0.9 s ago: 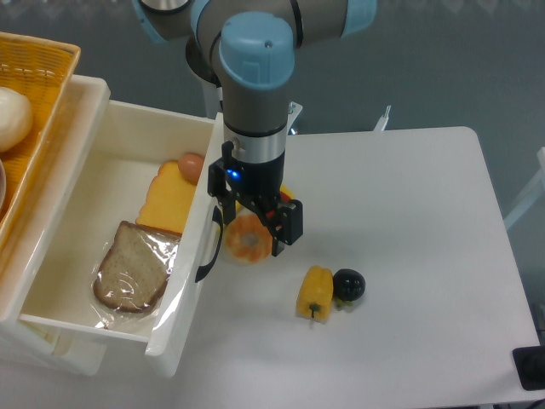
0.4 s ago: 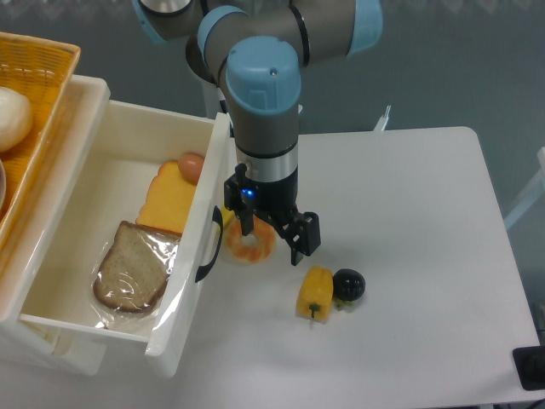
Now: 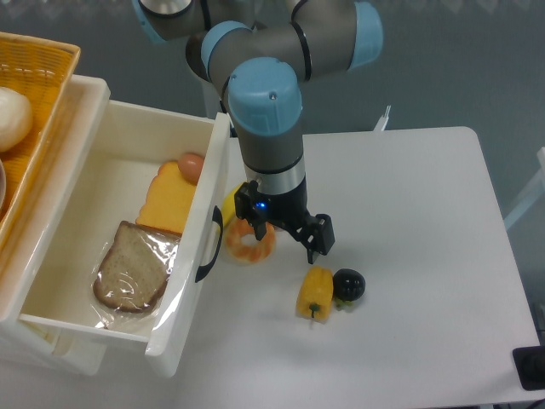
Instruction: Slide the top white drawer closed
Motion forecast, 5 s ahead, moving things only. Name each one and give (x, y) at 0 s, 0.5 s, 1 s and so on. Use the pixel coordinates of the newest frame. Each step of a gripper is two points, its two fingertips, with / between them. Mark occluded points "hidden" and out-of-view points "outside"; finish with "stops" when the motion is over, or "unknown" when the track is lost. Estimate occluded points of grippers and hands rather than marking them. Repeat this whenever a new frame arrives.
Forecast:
white drawer with black handle: (126, 232) (126, 232) (126, 232) (126, 232) (126, 232) (125, 231) (120, 228) (109, 227) (90, 226) (74, 223) (63, 221)
wrapped bread slice: (134, 268) (134, 268) (134, 268) (134, 268) (134, 268) (133, 267) (128, 264) (116, 262) (97, 260) (78, 257) (69, 256)
orange-yellow toast slice: (171, 199) (171, 199) (171, 199) (171, 199) (171, 199) (170, 198) (165, 196) (154, 194) (137, 193) (119, 191) (111, 190)
brown egg: (192, 168) (192, 168) (192, 168) (192, 168) (192, 168) (191, 166) (184, 163) (174, 162) (158, 160) (141, 157) (134, 155)
gripper: (310, 258)/(264, 235) (313, 257)/(261, 246) (309, 261)/(258, 254) (300, 284)/(250, 274) (283, 284)/(235, 274) (276, 278)/(229, 268) (270, 275)/(223, 264) (260, 272)/(213, 259) (246, 270)/(198, 256) (223, 271)/(175, 253) (212, 273)/(165, 252)

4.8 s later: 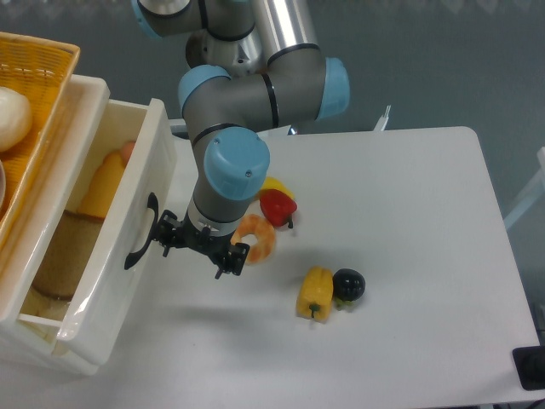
white drawer with black handle: (66, 222) (58, 220) (50, 218) (42, 216) (39, 215) (38, 215) (36, 215) stops
gripper: (216, 273)/(168, 252) (200, 272)/(153, 249) (189, 274)/(143, 250) (181, 274)/(136, 247) (176, 271)/(132, 244) (176, 271)/(131, 244) (174, 271)/(129, 243) (171, 271)/(126, 243) (168, 271)/(123, 243) (166, 271)/(121, 243) (173, 274)/(129, 245)

